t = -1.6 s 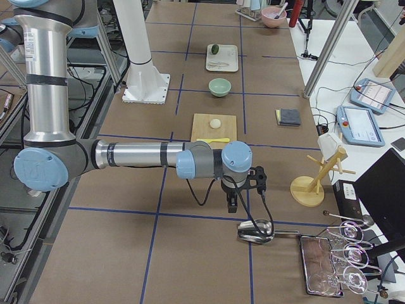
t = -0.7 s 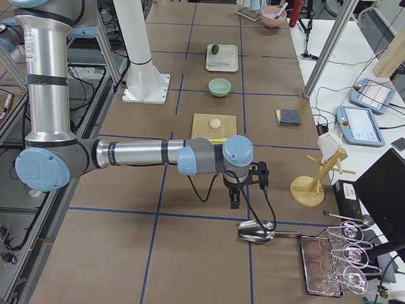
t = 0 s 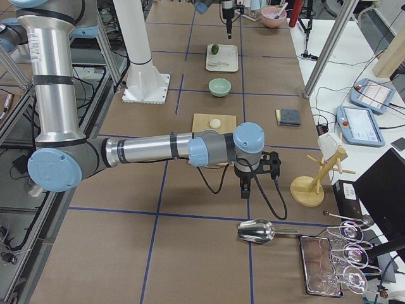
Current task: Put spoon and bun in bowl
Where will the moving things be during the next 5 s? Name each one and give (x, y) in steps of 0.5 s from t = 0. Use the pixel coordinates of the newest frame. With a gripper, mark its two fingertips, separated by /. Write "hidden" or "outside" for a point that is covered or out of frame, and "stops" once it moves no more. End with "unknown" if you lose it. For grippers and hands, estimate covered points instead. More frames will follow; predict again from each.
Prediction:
white spoon: (218, 64) (218, 64) (218, 64) (219, 64) (222, 60) (226, 57) (228, 56) (227, 62) (225, 68) (226, 73) (226, 75)
robot's left gripper: (229, 33)/(229, 38) (224, 52)/(225, 59) (219, 61)/(219, 67) (219, 62)/(219, 67) (220, 64)/(220, 65) (226, 57)/(226, 59) (231, 54)/(231, 55) (230, 59)/(231, 60) (227, 68)/(227, 69) (227, 73)/(227, 74) (226, 74)/(227, 75)
robot's right gripper: (244, 172)/(244, 194) (245, 168)/(246, 190) (246, 162)/(247, 183) (247, 160)/(247, 182) (247, 160)/(247, 182) (247, 152)/(247, 172) (243, 129)/(242, 147) (235, 120)/(233, 135) (227, 114)/(226, 128) (221, 113)/(220, 127) (218, 113)/(217, 126)

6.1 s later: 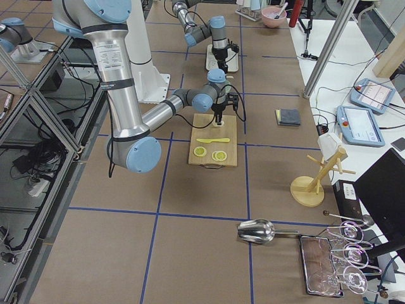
white bun: (218, 123) (219, 119) (220, 116) (220, 111) (222, 99) (223, 89) (220, 84) (220, 86) (220, 88) (220, 90) hidden
robot's left gripper: (223, 79)/(224, 80) (222, 84)/(223, 85) (228, 81)/(229, 82) (227, 79)/(230, 81) (228, 67)/(232, 72) (238, 43)/(240, 49) (247, 23)/(246, 31) (249, 16)/(248, 24) (249, 15)/(248, 24) (249, 16)/(247, 24) (247, 9)/(245, 17)
robot's right gripper: (219, 123)/(219, 124) (220, 118)/(220, 120) (220, 117)/(220, 119) (220, 114)/(220, 116) (222, 101)/(222, 102) (223, 89)/(223, 90) (220, 84)/(220, 85) (220, 79)/(220, 84) (221, 75)/(220, 85) (222, 74)/(221, 84) (230, 84)/(229, 97)

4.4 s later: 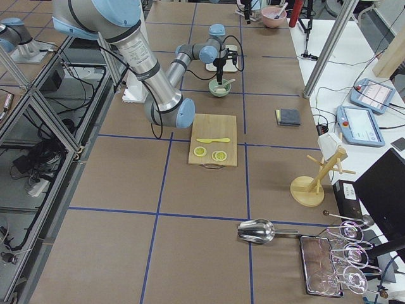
robot's left gripper: (249, 16)/(248, 24) (248, 12)/(246, 19) (246, 0)/(243, 7) outside outside outside/(226, 1) stops
robot's right gripper: (221, 74)/(220, 84) (227, 80)/(226, 92) (237, 106)/(238, 120) (244, 151)/(250, 169) (239, 181)/(245, 202) (235, 190)/(239, 211) (232, 187)/(234, 208) (234, 187)/(236, 210) (233, 190)/(233, 214) (230, 190)/(230, 213) (230, 190)/(230, 213)

